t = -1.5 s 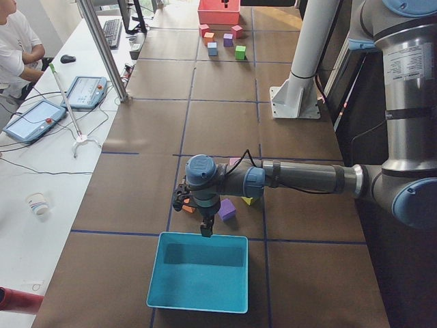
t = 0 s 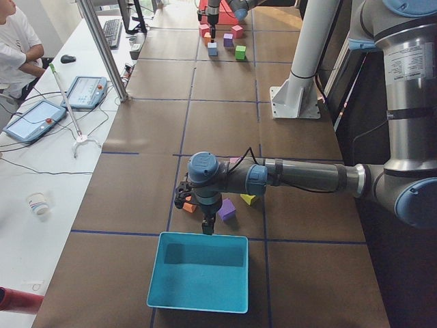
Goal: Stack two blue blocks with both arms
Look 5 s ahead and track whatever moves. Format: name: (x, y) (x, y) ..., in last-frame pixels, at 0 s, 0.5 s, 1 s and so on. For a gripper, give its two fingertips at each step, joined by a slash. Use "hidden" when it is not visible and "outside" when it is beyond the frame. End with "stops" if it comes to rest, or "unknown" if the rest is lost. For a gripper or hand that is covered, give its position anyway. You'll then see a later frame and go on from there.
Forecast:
light blue block: (212, 49) (212, 49) (212, 49) (208, 52) (205, 63) (204, 89) (205, 96) stops
left gripper: (208, 234)/(210, 227) (208, 234)/(210, 227) (208, 234)/(210, 227) (208, 234)/(210, 227) (208, 234)/(210, 227) (209, 234)/(211, 227) (207, 232)/(210, 224) (205, 229)/(208, 221) (201, 221)/(204, 214) (190, 203)/(193, 195) (184, 187)/(188, 179)
right gripper: (213, 39)/(213, 36) (214, 45)/(214, 41) (215, 50)/(215, 46) (211, 53)/(211, 49) (208, 66)/(208, 61) (207, 91)/(207, 86) (201, 88)/(201, 82) (193, 74)/(193, 69) (188, 64)/(188, 59) outside outside

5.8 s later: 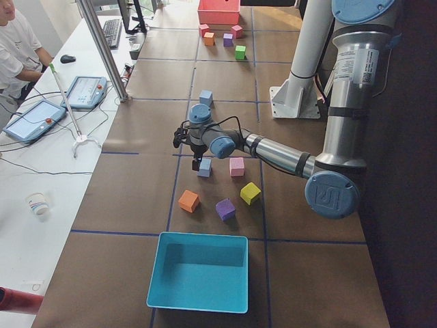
light blue block: (204, 167) (204, 167) (204, 166) (197, 139) (200, 119) (204, 100) (206, 90) (206, 90) hidden hidden (206, 90)
left gripper: (195, 170)/(198, 163) (198, 172)/(201, 164) (200, 171)/(203, 163) (193, 144)/(196, 136) (197, 123)/(200, 117) (201, 103)/(203, 97) (203, 93)/(206, 86) (196, 99)/(201, 92) (177, 117)/(187, 107) (167, 161)/(178, 150) (169, 236)/(174, 229)

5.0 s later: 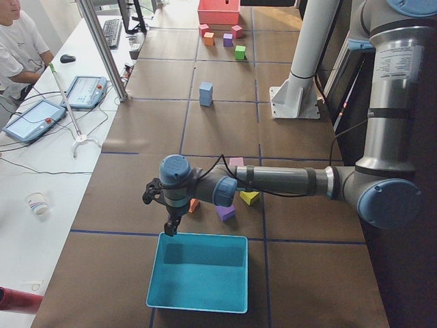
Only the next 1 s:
left gripper: (169, 236)/(174, 229) (177, 239)/(182, 232) (185, 243)/(188, 235)

